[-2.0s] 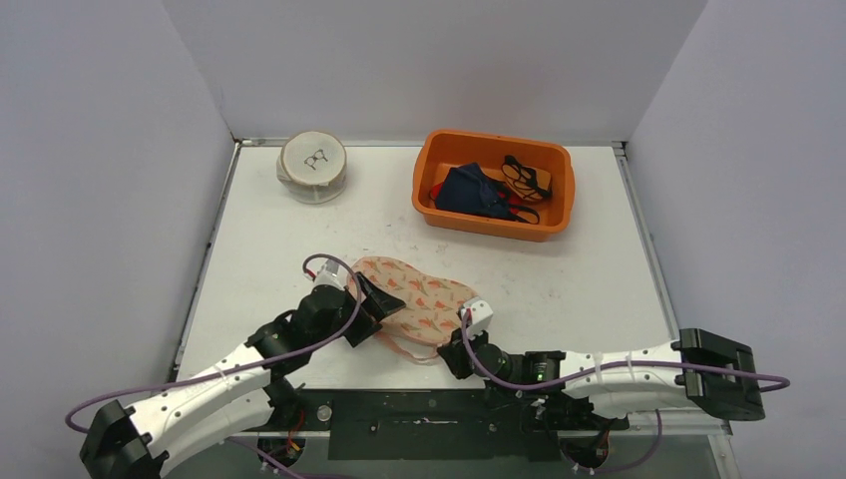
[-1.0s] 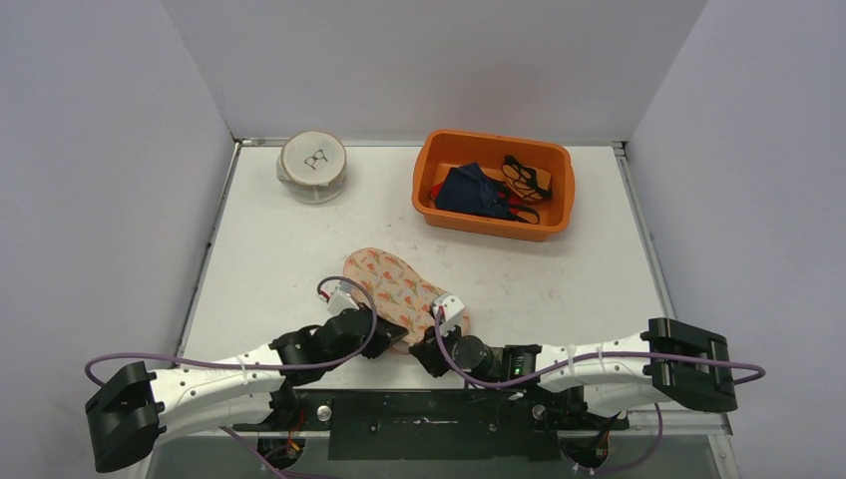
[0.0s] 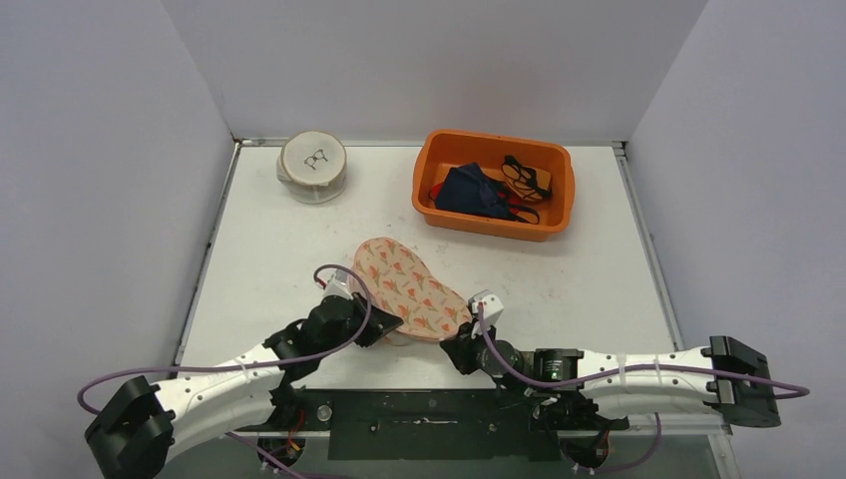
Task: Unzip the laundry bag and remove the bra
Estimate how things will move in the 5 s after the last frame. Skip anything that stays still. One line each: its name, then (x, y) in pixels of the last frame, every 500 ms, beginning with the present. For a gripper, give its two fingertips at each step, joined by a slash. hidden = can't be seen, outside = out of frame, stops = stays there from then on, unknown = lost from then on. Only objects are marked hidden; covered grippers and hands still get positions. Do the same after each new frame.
peach patterned mesh laundry bag: (407, 291) (412, 290) (417, 288) (422, 287) (423, 287) (425, 287) (433, 287) (445, 286) (439, 287) stops
robot's left gripper: (399, 320)/(400, 319) (402, 320)/(419, 309) (380, 346)/(399, 328) (397, 345)/(409, 334) (400, 332)/(401, 331) (395, 326)/(396, 325) (402, 323)/(403, 322) (395, 319)/(415, 305) (395, 350)/(418, 336) (407, 340)/(410, 337) (402, 330)/(403, 329)
robot's right gripper: (441, 343)/(444, 341) (444, 349)/(447, 347) (426, 352)/(429, 350) (415, 355)/(418, 353) (414, 353)/(416, 351) (434, 352)/(437, 350) (447, 351)/(450, 350) (444, 355)/(447, 354) (421, 355)/(424, 353) stops

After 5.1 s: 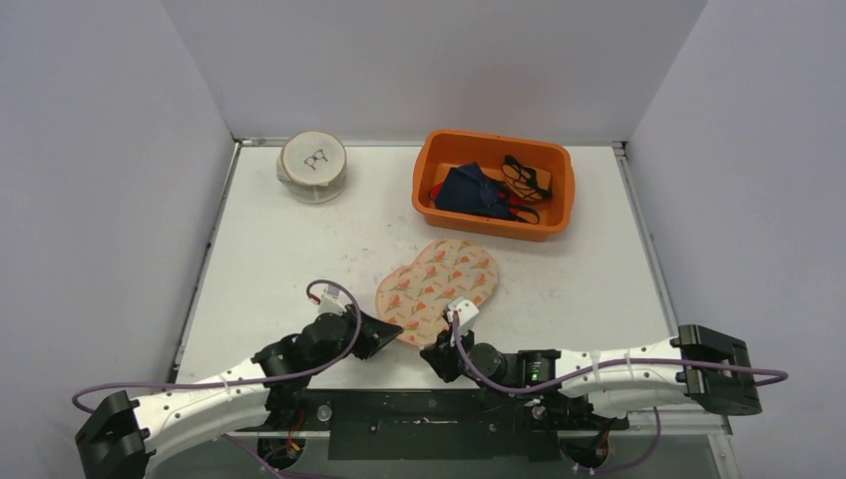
peach patterned mesh laundry bag: (436, 290) (434, 291) (434, 292) (433, 292) (430, 292) (428, 291) (433, 285) (435, 287) (447, 290) (453, 292) (453, 292)
robot's left gripper: (399, 329)/(400, 327) (395, 330)/(396, 328) (394, 332)/(395, 331) (393, 333)/(394, 331) (389, 335)/(390, 333) (392, 339)/(395, 335) (397, 332)/(426, 321) (353, 294)/(380, 284) (406, 311)/(419, 311) (437, 335)/(463, 345) (373, 317)/(396, 316)
robot's right gripper: (421, 352)/(424, 350) (429, 351)/(432, 349) (436, 351)/(439, 350) (438, 351)/(441, 350) (425, 360)/(452, 345) (442, 335)/(471, 334) (454, 320)/(485, 319) (448, 326)/(478, 322) (452, 326)/(478, 321) (464, 311)/(496, 307) (426, 321)/(458, 304)

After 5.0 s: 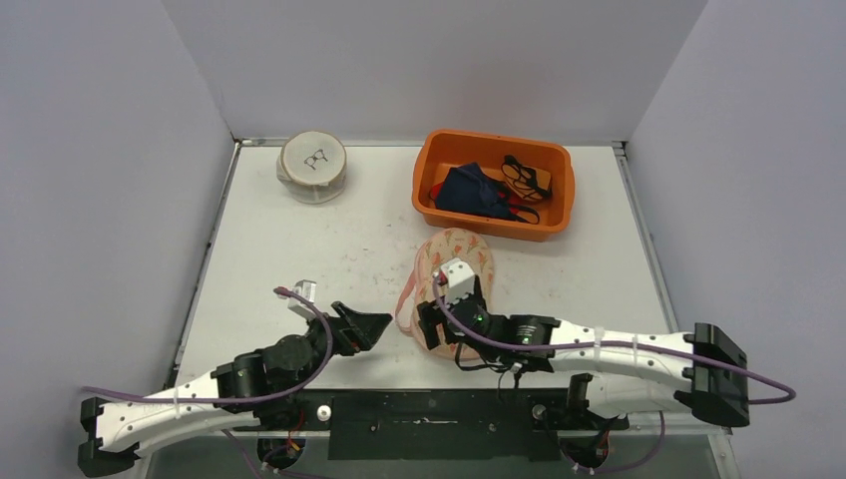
peach patterned mesh laundry bag: (453, 292) (453, 292) (453, 292) (451, 294) (452, 295) (454, 296) (456, 297) (448, 301) (440, 305) stops
beige bra: hidden hidden hidden (447, 299) (447, 299) (447, 299) (446, 300) (429, 306) (412, 313) stops
robot's left gripper: (368, 318)/(390, 315) (347, 330)/(371, 321) (348, 332)/(373, 322) (357, 326)/(387, 319) (383, 296)/(412, 288) (404, 282)/(430, 278) (414, 284)/(416, 283) (379, 298)/(380, 298) (361, 315)/(363, 315) (365, 318)/(367, 318) (371, 319)/(372, 318)
robot's right gripper: (420, 322)/(452, 304) (411, 323)/(427, 311) (423, 315)/(426, 313) (451, 311)/(454, 310) (493, 313)/(496, 312) (500, 316)/(503, 316) (500, 317)/(504, 317) (492, 313)/(495, 313) (500, 308)/(525, 312) (448, 303)/(477, 297) (467, 321)/(493, 319)

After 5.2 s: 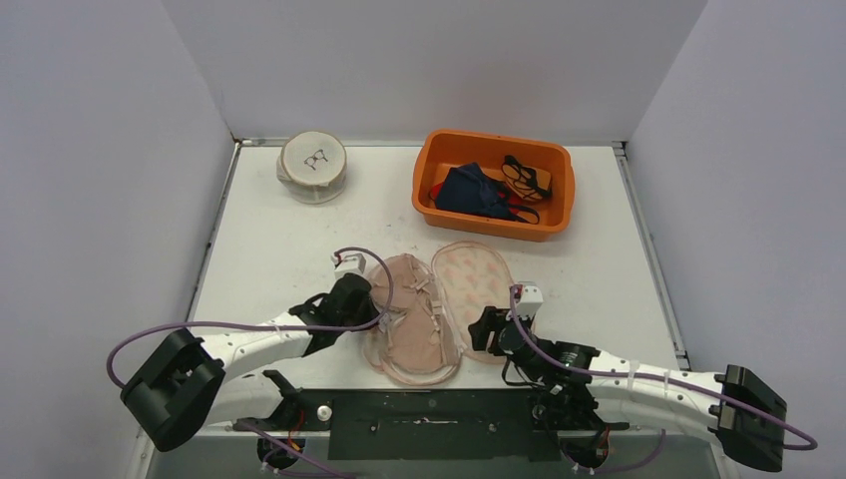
robot's left gripper: (375, 314)/(377, 313) (376, 304)/(382, 303) (376, 287)/(392, 284) (405, 301)/(413, 299) (399, 309)/(405, 308) (400, 309)/(404, 307) (400, 309)/(405, 308) (391, 305)/(406, 301) (384, 336)/(404, 334) (379, 353)/(395, 347) (387, 345)/(392, 343)
robot's right gripper: (471, 327)/(496, 326) (474, 338)/(503, 339) (447, 290)/(485, 289) (431, 292)/(459, 293) (427, 297)/(454, 298) (426, 306)/(451, 307) (426, 307)/(445, 308) (428, 300)/(454, 299) (448, 296)/(474, 295) stops

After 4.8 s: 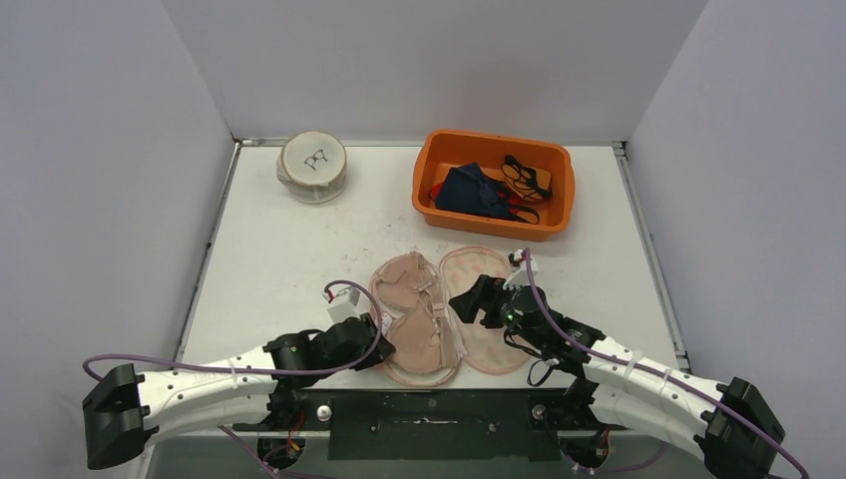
robot's left gripper: (384, 350)/(393, 348) (389, 337)/(390, 336) (391, 323)/(392, 322) (388, 335)/(389, 334) (381, 345)/(382, 344) (378, 348)/(379, 347) (376, 352)/(377, 351) (377, 351)/(378, 350) stops
robot's right gripper: (451, 301)/(477, 302) (443, 301)/(469, 302) (433, 303)/(455, 308) (421, 302)/(443, 307) (416, 303)/(442, 305) (420, 305)/(449, 305) (410, 305)/(436, 305) (410, 299)/(436, 300) (411, 308)/(438, 309) (411, 306)/(425, 307) (413, 310)/(422, 310)

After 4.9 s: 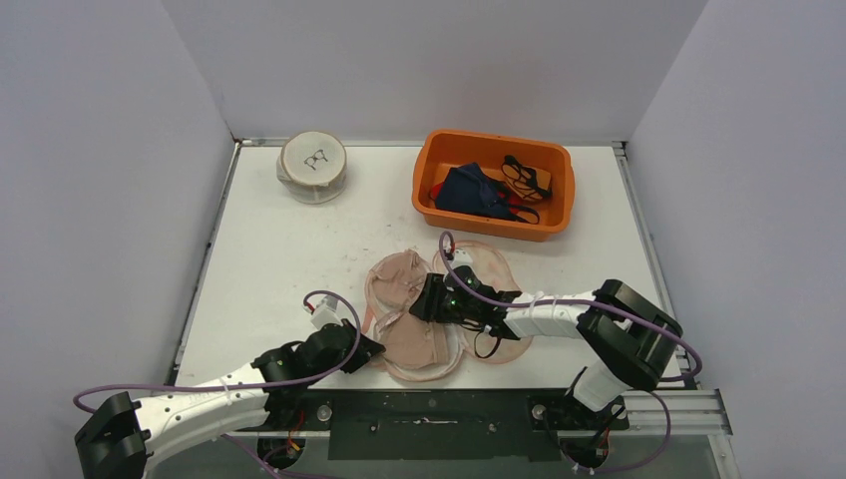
beige bra: (407, 311) (408, 311) (421, 312) (441, 278) (462, 238) (486, 195) (500, 169) (497, 169) (489, 171) (486, 181) (488, 181)
robot's left gripper: (380, 348)/(382, 347) (382, 345)/(383, 344) (374, 344)/(386, 335) (366, 339)/(379, 330) (364, 336)/(377, 326) (368, 331)/(380, 321) (373, 322)/(384, 312) (369, 319)/(381, 308) (372, 320)/(384, 309) (376, 322)/(388, 312) (379, 322)/(390, 311)
robot's right gripper: (411, 310)/(425, 310) (416, 305)/(421, 305) (421, 297)/(425, 297) (430, 279)/(435, 278) (458, 216)/(464, 216) (507, 157)/(511, 160) (520, 135)/(523, 139) (516, 143)/(519, 147) (510, 146)/(513, 149) (495, 159)/(512, 178) (488, 181)/(500, 192)

